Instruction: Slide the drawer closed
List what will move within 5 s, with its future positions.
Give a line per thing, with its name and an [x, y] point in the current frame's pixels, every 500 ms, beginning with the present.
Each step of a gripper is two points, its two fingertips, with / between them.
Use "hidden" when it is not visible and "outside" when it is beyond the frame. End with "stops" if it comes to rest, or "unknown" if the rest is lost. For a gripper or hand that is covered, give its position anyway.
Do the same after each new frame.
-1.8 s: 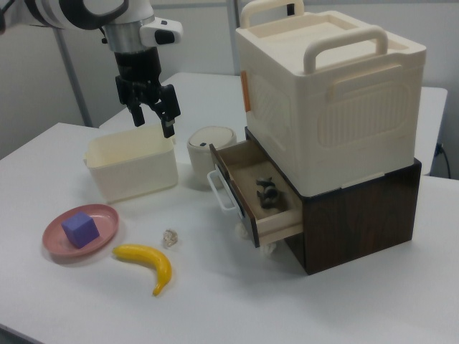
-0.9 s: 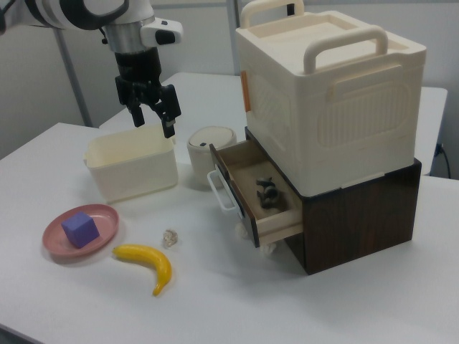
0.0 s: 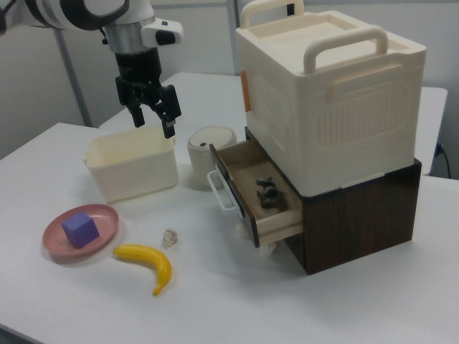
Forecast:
dark wooden drawer with white handle: [255, 192] [255, 192] [255, 192] [255, 192] [255, 192] [257, 192] [266, 188] [275, 185] [283, 182] stops
gripper: [171, 137]/[143, 128] [171, 137]/[143, 128] [170, 146]/[144, 136] [178, 172]/[167, 166] [190, 199]/[190, 199] [201, 216]/[201, 216] [227, 215]/[227, 215] [251, 209]/[251, 209] [270, 210]/[270, 209] [261, 227]/[261, 227] [197, 199]/[197, 199]

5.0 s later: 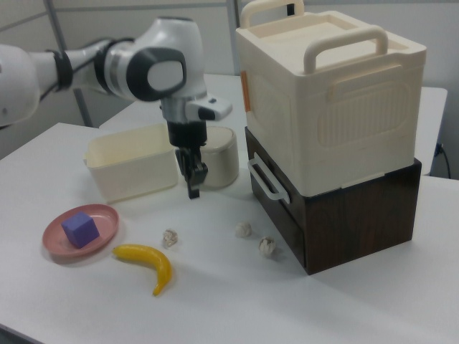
gripper: [198, 200]/[198, 200] [174, 145]/[174, 144] [155, 127]/[152, 125] [165, 128]/[142, 114] [166, 126]/[140, 114] [168, 126]/[142, 114] stops

